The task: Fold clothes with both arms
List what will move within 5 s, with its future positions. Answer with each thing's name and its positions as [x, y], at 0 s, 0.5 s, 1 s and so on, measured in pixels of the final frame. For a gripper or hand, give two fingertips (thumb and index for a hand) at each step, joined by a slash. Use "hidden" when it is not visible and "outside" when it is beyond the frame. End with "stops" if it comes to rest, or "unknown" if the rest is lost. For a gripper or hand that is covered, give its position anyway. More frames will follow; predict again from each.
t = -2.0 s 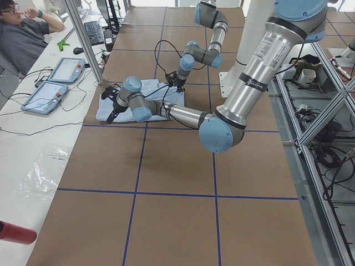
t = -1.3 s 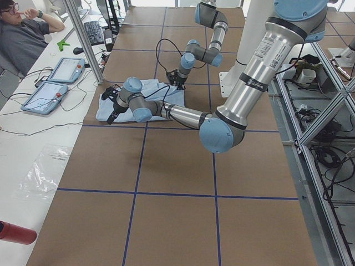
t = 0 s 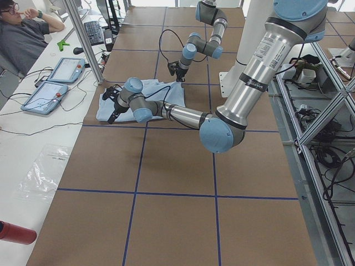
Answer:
person's hand with wristwatch: [23, 18]/[17, 12] [23, 18]/[17, 12] [24, 18]/[18, 12] [25, 17]/[19, 13] [25, 17]/[18, 13] [24, 18]/[18, 12] [24, 18]/[16, 12] [23, 18]/[15, 11] [23, 17]/[14, 10] [23, 14]/[16, 7] [23, 11]/[17, 4]
robot's left gripper: [110, 123]/[119, 113] [111, 123]/[119, 113] [111, 123]/[120, 114] [112, 125]/[120, 115] [113, 126]/[121, 116] [113, 126]/[121, 116] [113, 126]/[121, 116] [115, 125]/[123, 114] [128, 118]/[134, 106] [158, 113]/[161, 100] [174, 113]/[174, 101]
robot's right gripper: [177, 82]/[177, 82] [178, 82]/[176, 76] [168, 81]/[167, 72] [161, 88]/[161, 77] [160, 90]/[159, 80] [158, 90]/[158, 79] [150, 82]/[149, 70] [150, 66]/[148, 55] [153, 62]/[153, 54] [158, 62]/[162, 57] [160, 64]/[165, 60]

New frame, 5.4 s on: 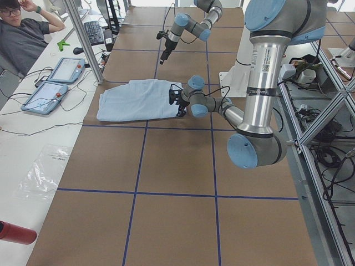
person's hand with wristwatch: [23, 8]/[18, 2] [23, 9]/[17, 2] [22, 10]/[17, 3] [22, 9]/[17, 2] [24, 6]/[18, 1] [24, 7]/[18, 3] [23, 9]/[18, 5] [23, 11]/[17, 6] [23, 13]/[17, 8] stops
robot's left gripper: [177, 116]/[177, 104] [180, 114]/[180, 107] [181, 114]/[180, 109] [181, 116]/[181, 110] [181, 116]/[181, 111] [182, 113]/[182, 113] [182, 111]/[182, 111] stops
robot's right gripper: [161, 65]/[165, 60] [161, 65]/[165, 61] [161, 65]/[166, 61] [162, 66]/[166, 61] [162, 66]/[166, 61] [165, 68]/[169, 64] [172, 75]/[179, 73] [177, 84]/[183, 82] [179, 89]/[185, 86] stops

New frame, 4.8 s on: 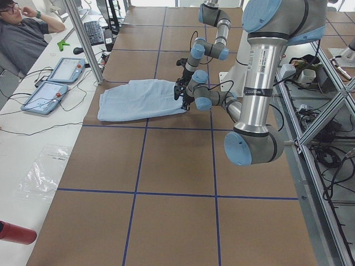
light blue shirt: [143, 100] [143, 100] [143, 100] [143, 100] [145, 99] [153, 97] [180, 88] [179, 90] [177, 92] [172, 95] [168, 98]
person's hand with wristwatch: [24, 15]/[18, 8] [24, 16]/[19, 10] [24, 18]/[19, 12] [23, 20]/[19, 14] stops
robot's left gripper: [182, 108]/[182, 108] [182, 108]/[182, 108] [182, 108]/[182, 108] [182, 108]/[182, 108] [184, 100]/[184, 100] [192, 82]/[192, 82] [214, 71]/[214, 71] [215, 71]/[215, 71] [200, 78]/[200, 78] [177, 87]/[177, 87] [163, 95]/[163, 95]
robot's right gripper: [179, 90]/[185, 88] [179, 90]/[184, 88] [179, 90]/[184, 88] [180, 90]/[181, 89] [178, 87]/[178, 87] [186, 70]/[186, 70] [203, 56]/[203, 56] [198, 58]/[198, 58] [183, 64]/[183, 64] [166, 73]/[166, 73] [153, 78]/[153, 78]

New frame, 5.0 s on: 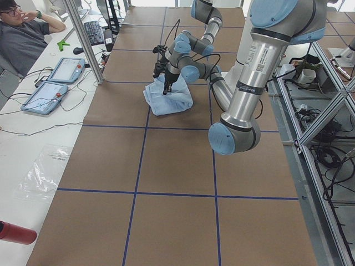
light blue shirt: [168, 98] [165, 98] [163, 98] [160, 98] stops
person's hand with wristwatch: [23, 21]/[19, 15] [23, 21]/[18, 15] [23, 21]/[17, 16] [23, 21]/[16, 16] [23, 21]/[16, 16] [23, 21]/[16, 16] [23, 20]/[17, 16] [26, 17]/[20, 14] [28, 14]/[23, 13] [30, 12]/[25, 10] [31, 9]/[26, 6]
robot's left gripper: [164, 95]/[164, 95] [155, 104]/[155, 104] [146, 109]/[146, 109] [141, 113]/[142, 108] [139, 113]/[146, 102] [143, 128]/[153, 118] [138, 159]/[152, 147] [150, 188]/[161, 171] [162, 193]/[169, 173] [161, 190]/[167, 170] [161, 193]/[167, 173]
robot's right gripper: [154, 78]/[154, 78] [149, 81]/[149, 81] [146, 82]/[146, 82] [141, 82]/[145, 79] [137, 73]/[144, 67] [140, 45]/[143, 38] [150, 17]/[149, 10] [166, 10]/[165, 5] [179, 9]/[178, 5] [182, 9]/[182, 4] [183, 9]/[183, 4]

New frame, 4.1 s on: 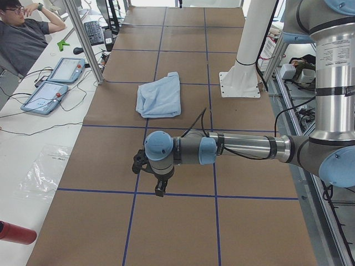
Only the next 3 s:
person's hand with wristwatch: [28, 14]/[24, 13] [30, 11]/[25, 9] [32, 8]/[27, 5] [33, 6]/[28, 1] [33, 6]/[27, 3] [34, 7]/[29, 4] [36, 8]/[30, 4]

